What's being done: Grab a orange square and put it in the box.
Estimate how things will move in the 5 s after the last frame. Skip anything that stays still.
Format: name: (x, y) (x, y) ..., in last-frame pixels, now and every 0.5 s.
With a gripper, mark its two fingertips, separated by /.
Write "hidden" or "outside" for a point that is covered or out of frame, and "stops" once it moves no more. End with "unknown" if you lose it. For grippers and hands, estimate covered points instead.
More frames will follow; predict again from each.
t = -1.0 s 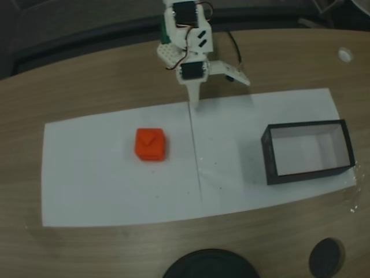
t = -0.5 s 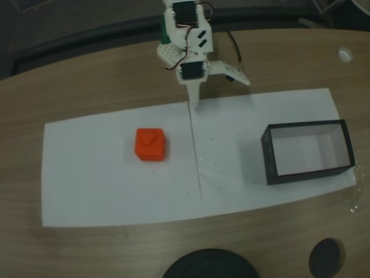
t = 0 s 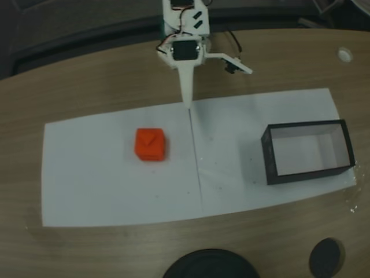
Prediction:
orange cube: (150, 144) (150, 144) (150, 144) (150, 144) (150, 144) (231, 115) (305, 104) (312, 123) (316, 121) (309, 127) (299, 137)
gripper: (189, 108)/(189, 108) (152, 77)/(163, 87) (158, 118)/(166, 95) (160, 138)/(167, 110) (153, 144)/(160, 119) (175, 152)/(175, 137) (330, 88)/(315, 85) (323, 131)/(310, 123) (333, 116)/(320, 109) (332, 121)/(308, 107) (285, 150)/(285, 150)

